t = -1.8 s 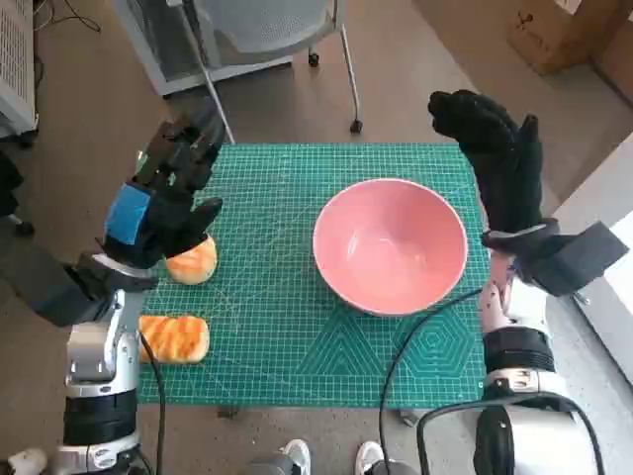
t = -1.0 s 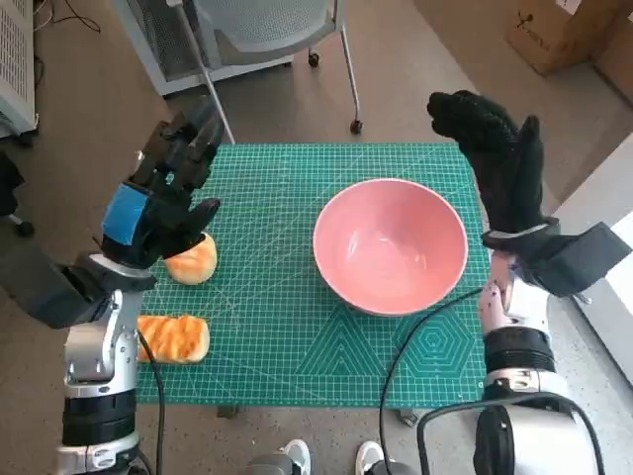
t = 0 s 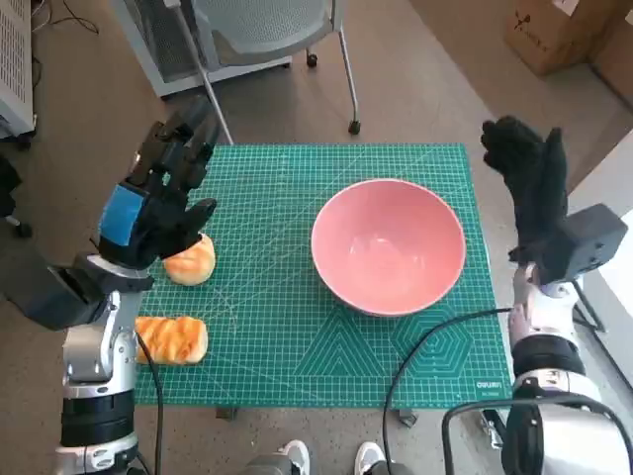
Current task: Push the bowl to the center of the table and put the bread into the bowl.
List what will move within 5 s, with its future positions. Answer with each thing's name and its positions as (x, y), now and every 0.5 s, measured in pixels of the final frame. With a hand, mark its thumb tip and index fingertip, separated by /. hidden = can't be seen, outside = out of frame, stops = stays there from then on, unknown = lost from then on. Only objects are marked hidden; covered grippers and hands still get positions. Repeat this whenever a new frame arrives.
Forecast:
pink bowl: (390, 247) (390, 247) (387, 246) (366, 247) (345, 250) (334, 251) stops
left robot hand: (213, 203)/(214, 120) (209, 206)/(209, 126) (200, 212)/(201, 131) (189, 216)/(188, 136) (182, 219)/(179, 138) (178, 223)/(173, 140) (177, 226)/(172, 142) (177, 230)/(172, 143) (186, 260)/(177, 157) (178, 313)/(178, 198) (162, 362)/(185, 251)
right robot hand: (556, 131)/(489, 127) (514, 155)/(466, 162) (481, 170)/(437, 180) (452, 172)/(410, 182) (428, 166)/(386, 178) (418, 157)/(377, 170) (444, 141)/(397, 149) (537, 107)/(462, 97) (569, 107)/(475, 83) (565, 110)/(466, 84) (546, 110)/(452, 89)

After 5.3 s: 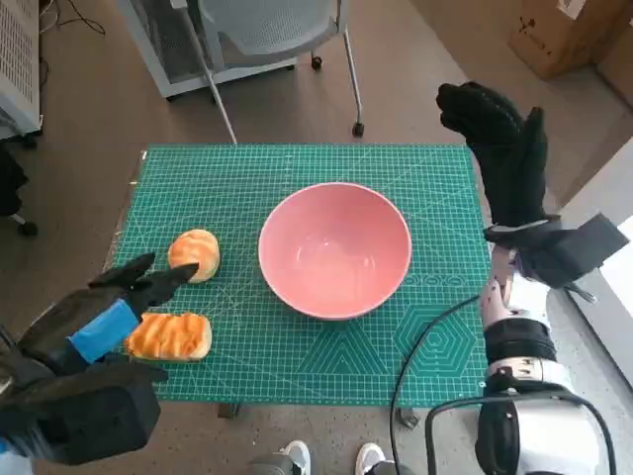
long ridged bread: (165, 338) (165, 338) (165, 338) (165, 337) (164, 334) (161, 336) (152, 317) (192, 260) (257, 229) (325, 231) (338, 244)
left robot hand: (165, 375)/(196, 267) (163, 374)/(199, 289) (169, 369)/(198, 293) (175, 364)/(198, 297) (176, 359)/(198, 300) (169, 360)/(200, 316) (159, 346)/(191, 289) (193, 289)/(236, 230) (249, 255)/(303, 203) (313, 255)/(365, 214) (322, 265)/(377, 227)
right robot hand: (537, 111)/(444, 91) (534, 111)/(439, 92) (536, 110)/(440, 91) (538, 109)/(442, 90) (543, 108)/(447, 88) (544, 112)/(448, 90) (544, 115)/(449, 93) (541, 117)/(447, 95) (543, 118)/(448, 96) (548, 126)/(454, 102) (556, 131)/(461, 106)

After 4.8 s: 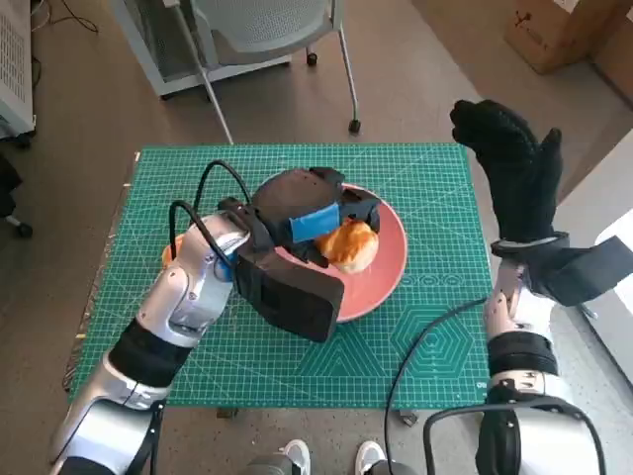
long ridged bread: (338, 238) (336, 255) (348, 257) (352, 257) (343, 267) (344, 267) (346, 265) (343, 267) stops
round bread bun: (191, 257) (191, 257) (191, 257) (191, 257) (191, 257) (191, 257) (191, 257) (192, 256) (193, 255) (194, 254) (193, 243)
left robot hand: (325, 263)/(376, 224) (315, 267)/(379, 235) (306, 274)/(376, 212) (241, 264)/(299, 160) (184, 276)/(228, 167) (171, 283)/(217, 192) (175, 284)/(219, 208) (186, 281)/(223, 211) (197, 278)/(226, 214) (203, 274)/(230, 226) (202, 265)/(228, 224)
right robot hand: (555, 132)/(460, 107) (559, 131)/(462, 104) (551, 132)/(457, 106) (545, 133)/(453, 110) (539, 134)/(449, 114) (536, 129)/(445, 112) (538, 126)/(446, 109) (547, 125)/(453, 106) (556, 125)/(461, 104) stops

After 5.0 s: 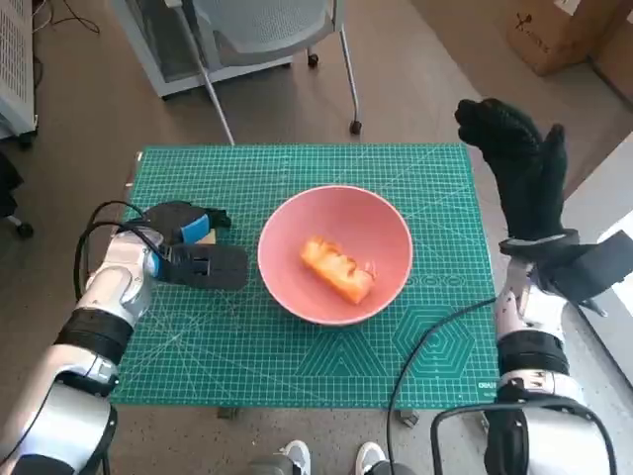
long ridged bread: (339, 269) (339, 269) (339, 269) (339, 269) (339, 269) (339, 269) (337, 271) (329, 278) stops
round bread bun: (193, 243) (186, 231) (200, 200) (238, 184) (307, 203) (331, 223) (338, 225) (347, 244) (358, 254) stops
left robot hand: (202, 265)/(228, 224) (196, 253)/(221, 221) (206, 227)/(238, 192) (239, 214)/(280, 180) (301, 229)/(351, 203) (322, 248)/(373, 220) (320, 248)/(383, 195) (326, 250)/(382, 175) (311, 208)/(331, 81) (228, 171)/(221, 69) (224, 187)/(210, 87)
right robot hand: (558, 128)/(464, 106) (561, 125)/(466, 103) (558, 128)/(463, 105) (555, 130)/(460, 107) (559, 130)/(462, 107) (563, 133)/(466, 108) (566, 136)/(470, 110) (565, 135)/(469, 109) (565, 125)/(468, 100) (561, 102)/(459, 80) (546, 99)/(445, 80)

